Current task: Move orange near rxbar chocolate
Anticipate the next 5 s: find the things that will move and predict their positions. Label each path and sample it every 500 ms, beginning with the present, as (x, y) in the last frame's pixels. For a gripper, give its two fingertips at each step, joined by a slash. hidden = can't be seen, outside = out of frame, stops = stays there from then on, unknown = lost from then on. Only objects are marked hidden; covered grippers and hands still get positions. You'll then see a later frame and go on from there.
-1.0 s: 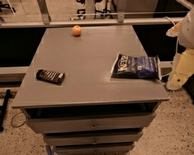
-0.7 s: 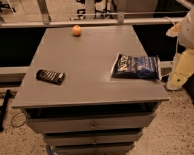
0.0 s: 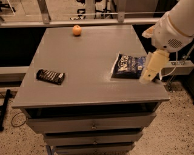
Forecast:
robot gripper with yellow fingers: (143, 81)/(143, 35) (116, 67)/(120, 29) (108, 61)/(114, 26) (104, 57)/(113, 24) (96, 47)/(109, 19) (84, 40)/(99, 16) (73, 36)/(89, 16) (68, 37)/(83, 17) (68, 36)/(82, 19) (68, 36)/(82, 19) (67, 37)/(81, 21)

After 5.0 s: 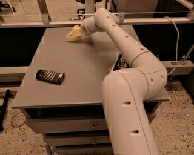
orange: (77, 31) (77, 30) (79, 29) (79, 28) (76, 30) (74, 41) (69, 52) (63, 57) (60, 62) (61, 64) (62, 63)
robot gripper with yellow fingers: (67, 37)/(81, 21) (71, 35)/(78, 26) (74, 33)/(80, 26) (74, 32)/(80, 25) (72, 35)/(78, 26) (70, 46)/(76, 36) (66, 58)/(70, 47) (60, 64)/(64, 51) (58, 69)/(61, 56) (59, 71)/(62, 58) (60, 71)/(63, 57)

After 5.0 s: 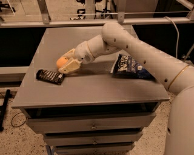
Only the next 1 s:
orange: (62, 63) (69, 66) (68, 64)
robot gripper with yellow fingers: (60, 71)/(63, 57) (66, 79)/(66, 50) (66, 78)/(67, 50)

